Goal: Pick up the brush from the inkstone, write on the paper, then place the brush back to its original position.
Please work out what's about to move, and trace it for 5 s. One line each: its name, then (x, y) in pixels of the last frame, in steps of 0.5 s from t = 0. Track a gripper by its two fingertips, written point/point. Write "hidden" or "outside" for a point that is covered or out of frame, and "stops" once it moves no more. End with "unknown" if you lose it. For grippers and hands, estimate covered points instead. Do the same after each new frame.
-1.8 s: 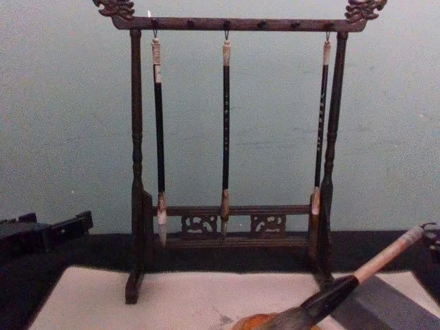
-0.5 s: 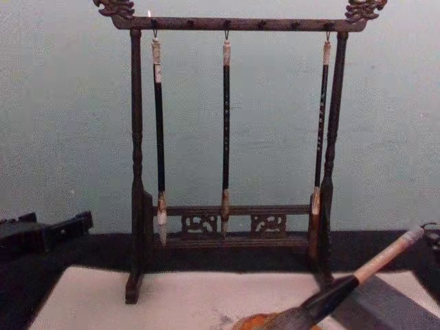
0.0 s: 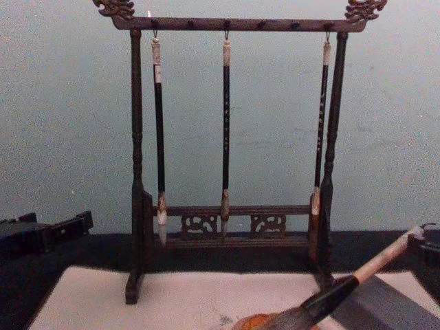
robot's right gripper: (414, 238)/outside (416, 227)/outside (421, 219)/outside (418, 214)/outside (424, 215)/outside (429, 212)/outside (423, 218)/(436, 264) (415, 216)/(428, 262) (404, 218)/(419, 263) (405, 220)/(419, 261) (409, 231)/(415, 250)

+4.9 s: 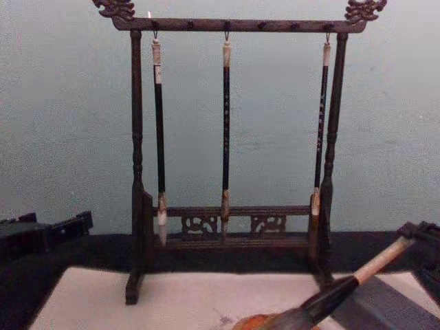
large calligraphy brush: (331, 294) (331, 294) (330, 293) (325, 289) (317, 283) (303, 274) (289, 265) (300, 253) (305, 234) (274, 243) (243, 270)
round orange inkstone: (275, 328) (275, 328) (273, 328) (265, 329) (260, 329) hidden hidden hidden hidden hidden hidden
robot's right gripper: (408, 228)/(416, 253) (412, 237)/(415, 246) (413, 237)/(415, 246) (408, 231)/(411, 239) (379, 204)/(384, 211) (348, 186)/(353, 192) (345, 162)/(351, 167) (352, 148)/(359, 152) (354, 117)/(362, 119) (324, 105)/(333, 107) (283, 142)/(292, 143)

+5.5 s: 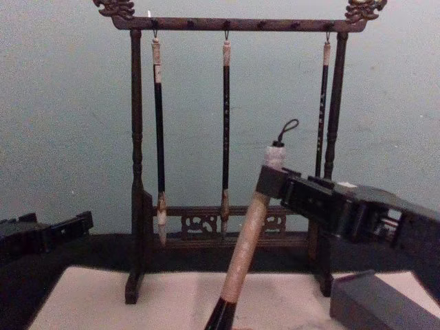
large calligraphy brush: (233, 287) (248, 297) (283, 289) (282, 276) (250, 279) (254, 293) (293, 290) (318, 280) (285, 245) (281, 224) (299, 235)
robot's right gripper: (268, 172)/(277, 173) (286, 188)/(295, 189) (321, 179)/(329, 180) (336, 158)/(344, 159) (290, 142)/(299, 143) (286, 189)/(295, 189) (335, 195)/(342, 196) (372, 175)/(379, 177) (351, 115)/(357, 121) (366, 105)/(371, 112) (382, 139)/(386, 146)

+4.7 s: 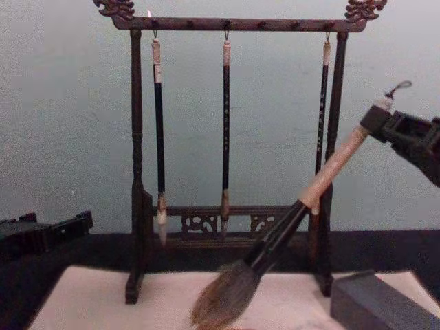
large calligraphy brush: (287, 219) (307, 246) (313, 270) (313, 283) (316, 290) (318, 296) (318, 299) (319, 301) stops
robot's right gripper: (374, 114)/(379, 122) (384, 155)/(389, 163) (388, 186)/(393, 194) (388, 212)/(392, 220) (395, 226)/(400, 234) (401, 236)/(407, 244) (402, 248)/(408, 256) (401, 249)/(408, 257) (394, 240)/(413, 264) (408, 238)/outside (423, 231)/outside

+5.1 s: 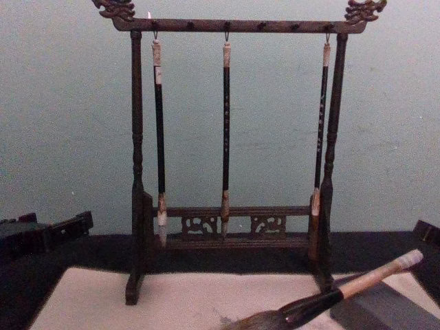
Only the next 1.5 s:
robot's right gripper: (423, 226)/outside (384, 220)/outside (358, 232)/(419, 209) (361, 231)/(422, 209)

